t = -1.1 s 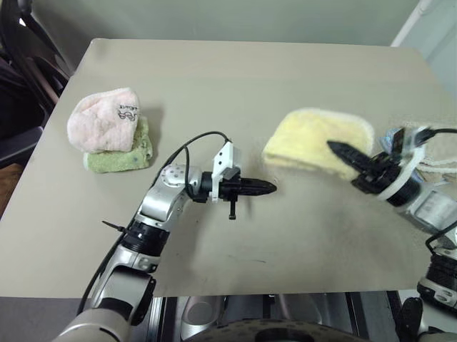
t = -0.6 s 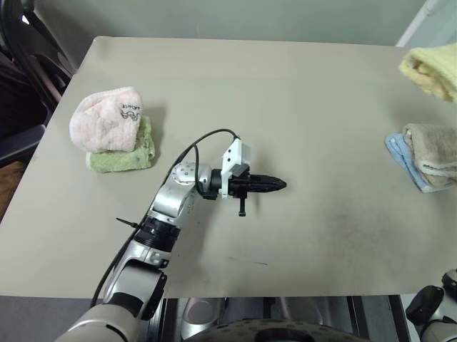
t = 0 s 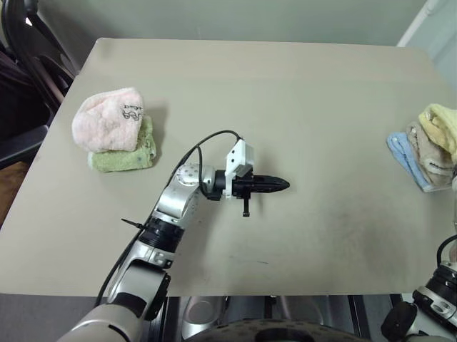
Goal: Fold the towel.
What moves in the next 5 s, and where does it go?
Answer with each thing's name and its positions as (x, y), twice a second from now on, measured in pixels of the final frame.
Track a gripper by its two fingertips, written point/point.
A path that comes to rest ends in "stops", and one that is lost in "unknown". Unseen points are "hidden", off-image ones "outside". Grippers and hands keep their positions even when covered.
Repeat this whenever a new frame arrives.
yellow towel: (444, 130) (443, 133) (443, 136) (442, 140) (443, 143) (448, 145) (445, 143) (445, 148) stops
left gripper: (290, 184)/(290, 186) (288, 183)/(288, 186) (286, 183)/(286, 185) (285, 183)/(285, 185) (285, 183)/(285, 185) (286, 184)/(286, 186) (286, 185)/(286, 187) (283, 185)/(283, 187) (281, 180)/(281, 182) (264, 164)/(264, 174) (243, 151)/(244, 187)
right gripper: outside outside outside outside outside outside outside outside outside (392, 150)/(363, 167) (345, 157)/(324, 188)

